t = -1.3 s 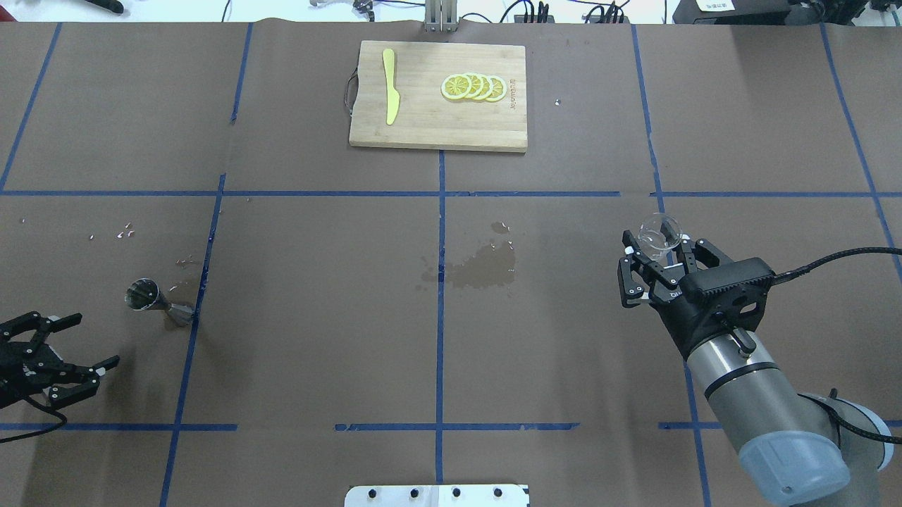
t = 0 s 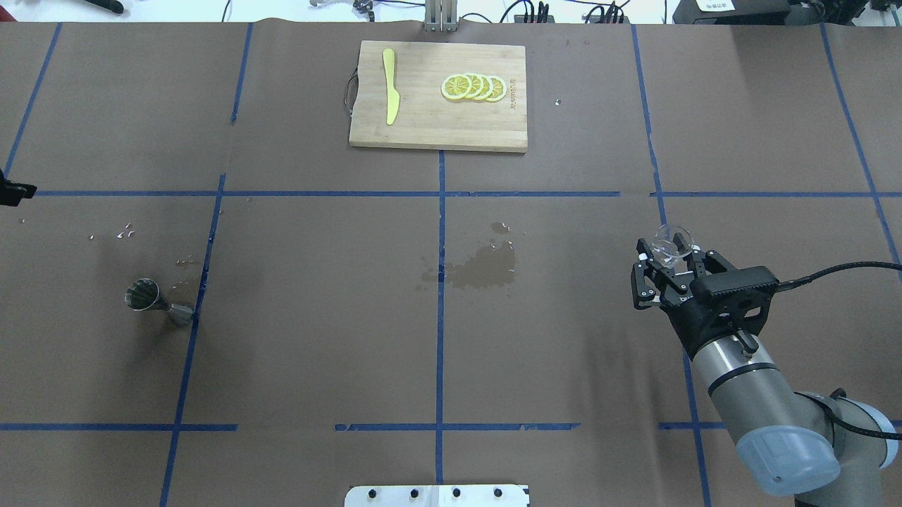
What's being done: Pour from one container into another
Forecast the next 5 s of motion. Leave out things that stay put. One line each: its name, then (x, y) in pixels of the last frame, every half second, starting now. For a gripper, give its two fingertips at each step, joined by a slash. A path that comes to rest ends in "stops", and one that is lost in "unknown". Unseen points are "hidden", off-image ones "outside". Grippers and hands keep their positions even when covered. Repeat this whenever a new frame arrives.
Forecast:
clear glass measuring cup: (671, 248) (674, 255) (677, 262) (681, 271) (690, 276) (699, 279) (705, 281) (709, 286) (706, 290) stops
robot's left gripper: outside/(27, 192) outside outside outside outside outside outside stops
robot's right gripper: (641, 241)/(673, 235) (645, 249)/(676, 245) (647, 256)/(677, 253) (655, 264)/(682, 261) (665, 268)/(691, 264) (672, 270)/(698, 267) (681, 272)/(707, 268) (683, 277)/(710, 274) (680, 282)/(706, 278) (678, 285)/(704, 281) (673, 288)/(709, 282)

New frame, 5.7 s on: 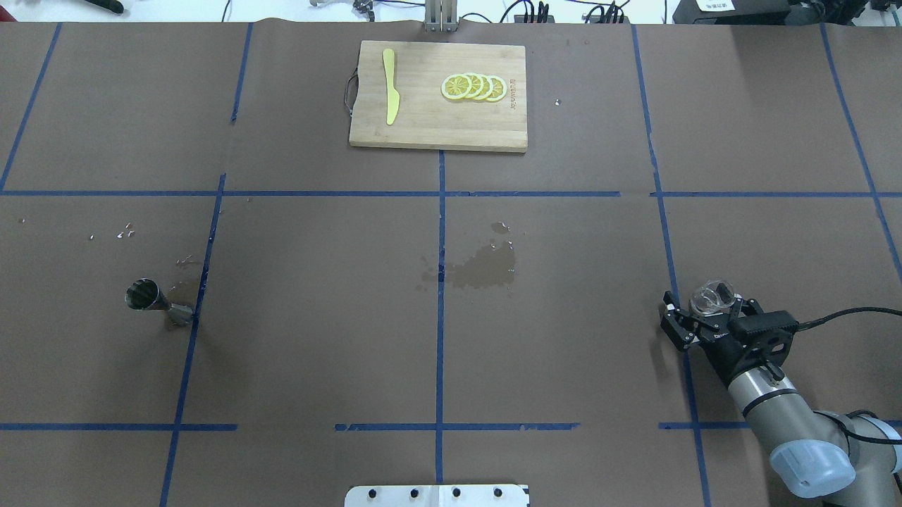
robot's right gripper: (667, 294)/(716, 286) (678, 311)/(724, 302) (699, 335)/(739, 323) (722, 346)/(761, 332) (754, 355)/(791, 341) (814, 302)/(851, 287) (880, 250)/outside outside outside outside outside

